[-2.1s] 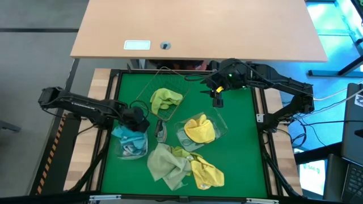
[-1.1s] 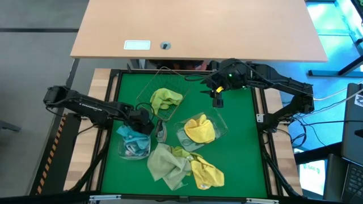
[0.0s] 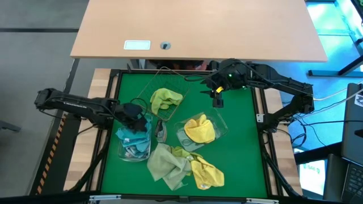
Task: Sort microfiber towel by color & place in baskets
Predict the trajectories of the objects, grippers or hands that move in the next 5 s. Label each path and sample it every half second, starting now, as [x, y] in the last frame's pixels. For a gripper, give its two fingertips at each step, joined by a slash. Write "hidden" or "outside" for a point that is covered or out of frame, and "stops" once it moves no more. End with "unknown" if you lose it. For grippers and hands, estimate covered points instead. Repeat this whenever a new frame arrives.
robot's left gripper: [145, 130]/[147, 131] [142, 131]/[144, 132] [135, 132]/[137, 132] [126, 132]/[128, 132] [121, 134]/[123, 133] [116, 135]/[119, 134] [117, 133]/[121, 131] [119, 134]/[121, 133] [131, 128]/[131, 128] [142, 128]/[142, 128] [143, 130]/[143, 130]

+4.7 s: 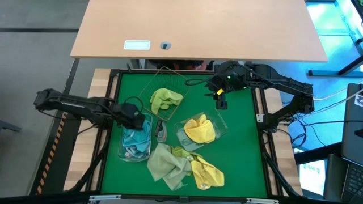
robot's left gripper: [142, 130]/[142, 130] [142, 131]/[143, 131] [141, 129]/[143, 129] [141, 128]/[143, 127] [137, 134]/[138, 134] [131, 140]/[134, 139] [129, 142]/[132, 141] [140, 138]/[142, 136] [143, 136]/[145, 135] [135, 130]/[137, 130] [135, 133]/[136, 133]

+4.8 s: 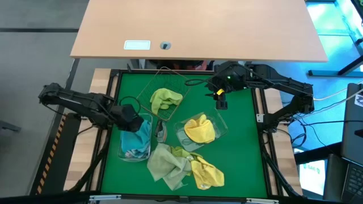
robot's left gripper: [134, 132]/[136, 132] [136, 138]/[138, 139] [144, 151]/[146, 153] [155, 153]/[156, 155] [167, 157]/[166, 161] [172, 162]/[172, 165] [174, 156]/[175, 162] [175, 154]/[174, 162] [176, 157]/[175, 164] [176, 160]/[175, 163] [178, 157]/[178, 157]
robot's right gripper: [205, 95]/[205, 87] [205, 95]/[205, 87] [206, 95]/[206, 88] [206, 95]/[206, 88] [206, 95]/[206, 88] [206, 95]/[206, 88] [208, 107]/[207, 100] [208, 111]/[207, 105] stops

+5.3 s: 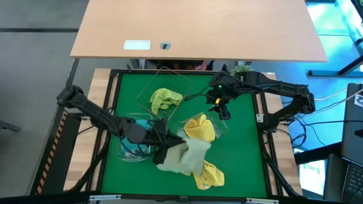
pale sage green towel: [184, 156] [187, 126] [184, 91] [175, 78] [169, 93] [165, 97] stops
robot's left gripper: [184, 142]/[184, 142] [190, 113]/[190, 113] [182, 65]/[182, 65] [177, 49]/[177, 49] [173, 77]/[173, 77] [165, 93]/[165, 93] [164, 92]/[166, 94] [169, 85]/[171, 88] [173, 83]/[175, 87] [174, 87]/[176, 91] [175, 89]/[177, 92]
robot's right gripper: [208, 111]/[206, 104] [215, 111]/[213, 104] [221, 115]/[219, 108] [219, 123]/[217, 116] [218, 123]/[216, 117] [217, 123]/[216, 117] [217, 123]/[216, 117] [217, 123]/[216, 117] [219, 129]/[217, 123] [224, 155]/[221, 148] [223, 171]/[219, 164]

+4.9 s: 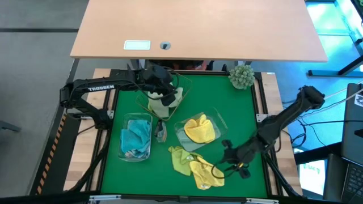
yellow towel: [207, 173] [207, 173] [207, 174] [207, 174] [206, 175] [209, 160] [206, 137] [201, 130] stops
robot's left gripper: [175, 89]/[177, 93] [175, 89]/[177, 92] [175, 89]/[177, 92] [176, 90]/[178, 94] [177, 92]/[178, 96] [181, 93]/[183, 97] [183, 94]/[185, 98] [183, 94]/[185, 98] [184, 95]/[185, 99] [188, 97]/[189, 102] [188, 106]/[188, 111]
robot's right gripper: [224, 171]/[220, 164] [218, 171]/[215, 164] [216, 170]/[213, 164] [215, 176]/[211, 170] [212, 173]/[212, 172] [215, 161]/[215, 161] [212, 131]/[212, 131] [205, 122]/[205, 122] [199, 123]/[199, 123] [202, 118]/[202, 118] [204, 112]/[204, 112]

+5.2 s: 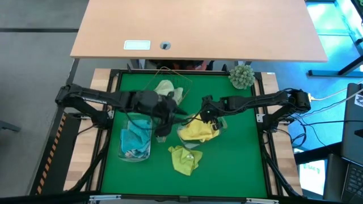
lime green towel: [185, 160] [185, 160] [185, 160] [186, 160] [187, 160] [187, 159] [189, 158] [190, 160] [191, 164] [193, 165] [192, 152]
robot's left gripper: [188, 114]/[187, 120] [183, 138]/[181, 144] [184, 157]/[182, 163] [183, 168]/[181, 173] [183, 164]/[183, 169] [184, 158]/[184, 163] [184, 159]/[184, 163] [185, 163]/[185, 163] [187, 167]/[187, 167] [189, 166]/[189, 166] [188, 154]/[188, 154]
robot's right gripper: [204, 114]/[204, 114] [205, 116]/[204, 112] [205, 114]/[204, 108] [208, 111]/[206, 105] [208, 126]/[206, 120] [213, 142]/[211, 137] [217, 148]/[214, 143] [223, 138]/[221, 132] [231, 129]/[229, 122] [232, 123]/[231, 117] [235, 113]/[236, 107]

